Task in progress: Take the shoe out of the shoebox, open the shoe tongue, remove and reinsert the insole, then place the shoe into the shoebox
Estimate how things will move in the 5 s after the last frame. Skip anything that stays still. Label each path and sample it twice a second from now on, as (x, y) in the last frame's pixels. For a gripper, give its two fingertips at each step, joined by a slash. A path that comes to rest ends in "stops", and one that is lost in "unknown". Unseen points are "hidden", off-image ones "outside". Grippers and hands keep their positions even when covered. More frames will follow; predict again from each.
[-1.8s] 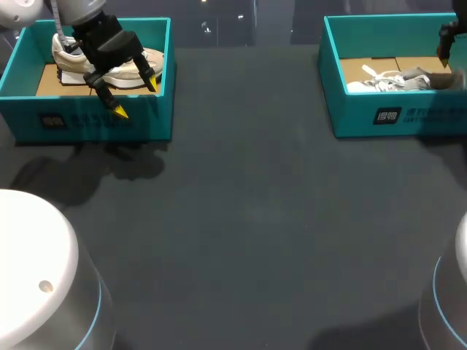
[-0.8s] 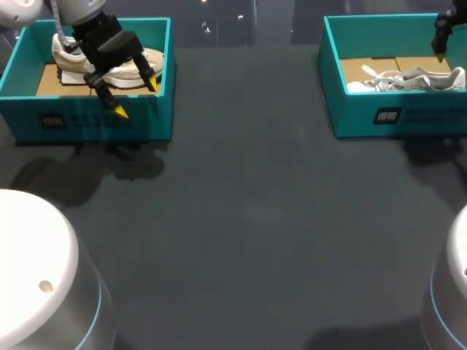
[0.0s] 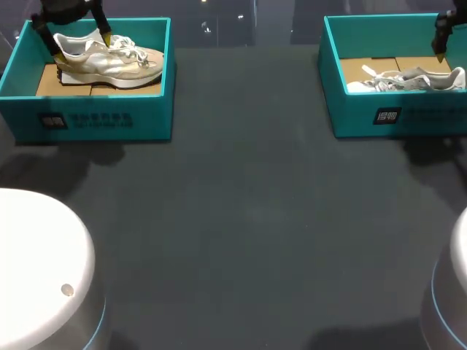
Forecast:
beige and white sneaker: (107, 61) (107, 61) (107, 61) (107, 61) (107, 61) (107, 61) (107, 61) (107, 61) (108, 61) (106, 56) (98, 42)
robot's left gripper: (105, 47)/(69, 63) (95, 46)/(57, 57) (79, 30)/(43, 33) (78, 23)/(43, 24) (73, 37)/(39, 35) (71, 44)/(41, 43) (70, 52)/(45, 50) (69, 58)/(46, 56) (69, 62)/(49, 60) (59, 62)/(53, 61) (48, 46)/(41, 45)

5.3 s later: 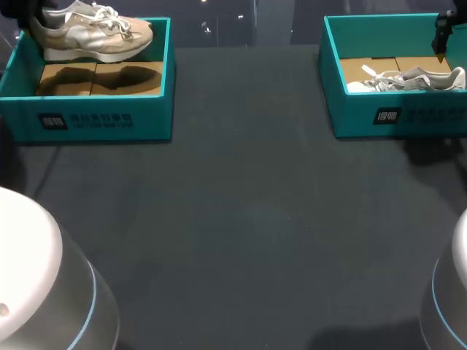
beige and white sneaker: (90, 34) (87, 13) (97, 2) (124, 6) (154, 54) (165, 75) (191, 138) (223, 180) (244, 200) (260, 204) (271, 207)
robot's left gripper: (39, 37)/(32, 37) (27, 14)/(20, 14) outside (56, 8)/(48, 6) (85, 53)/(76, 52) (91, 71)/(82, 70) (116, 130)/(107, 128) (146, 166)/(138, 164) (169, 187)/(161, 185) (189, 197)/(181, 195) (203, 201)/(196, 200)

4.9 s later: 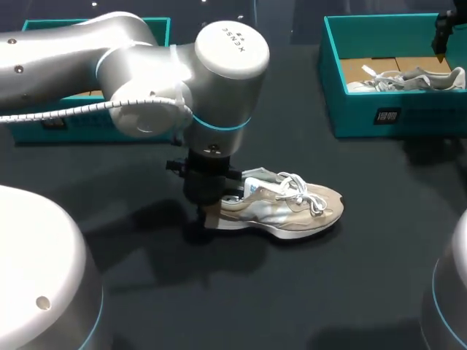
robot's left gripper: (201, 200)/(193, 199) (207, 208)/(200, 207) (211, 211)/(197, 209) (226, 194)/(185, 196) (203, 173)/(161, 188) (191, 152)/(156, 176) (188, 156)/(163, 184) (181, 175)/(164, 203) (177, 174)/(164, 204) (175, 188)/(167, 219) (177, 195)/(171, 227)

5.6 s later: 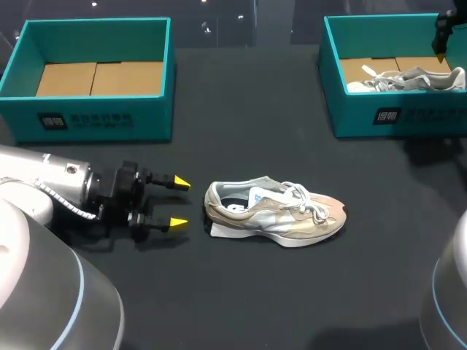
robot's left gripper: (189, 191)/(186, 223) (201, 189)/(200, 220) (207, 194)/(205, 225) (214, 199)/(211, 231) (222, 195)/(220, 227) (231, 196)/(228, 227) (236, 199)/(233, 229) stops
robot's right gripper: (439, 60)/outside (439, 60)/outside (439, 60)/outside (439, 60)/outside (439, 60)/outside (439, 60)/outside (439, 60)/outside (439, 60)/outside (439, 60)/outside (439, 60)/outside (420, 66)/(463, 61)

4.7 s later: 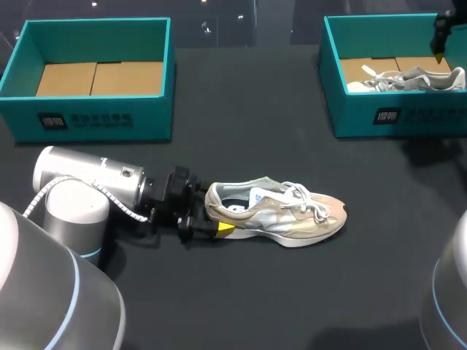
robot's right gripper: (438, 61)/outside (393, 77)/(436, 73) (334, 103)/(380, 100) (316, 111)/(362, 109) (275, 141)/(320, 141) (252, 158)/(295, 158) (243, 184)/(286, 179) (239, 194)/(279, 185) (244, 202)/(281, 190) (251, 209)/(285, 195) (262, 205)/(285, 197)

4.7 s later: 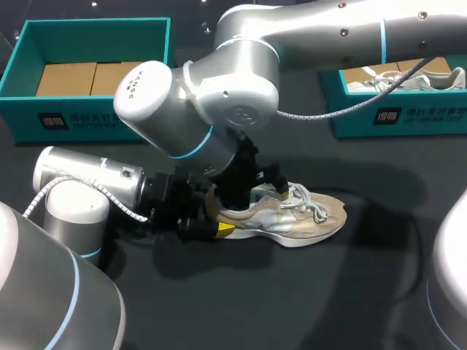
robot's right gripper: (256, 209)/(284, 198) (266, 202)/(285, 195) (280, 196)/(282, 195) (290, 189)/(292, 189) (298, 187)/(299, 187) (325, 194)/(327, 193) (326, 204)/(349, 198) (345, 201)/(363, 196) (334, 181)/(346, 173) (306, 169)/(307, 168) (282, 187)/(282, 187)

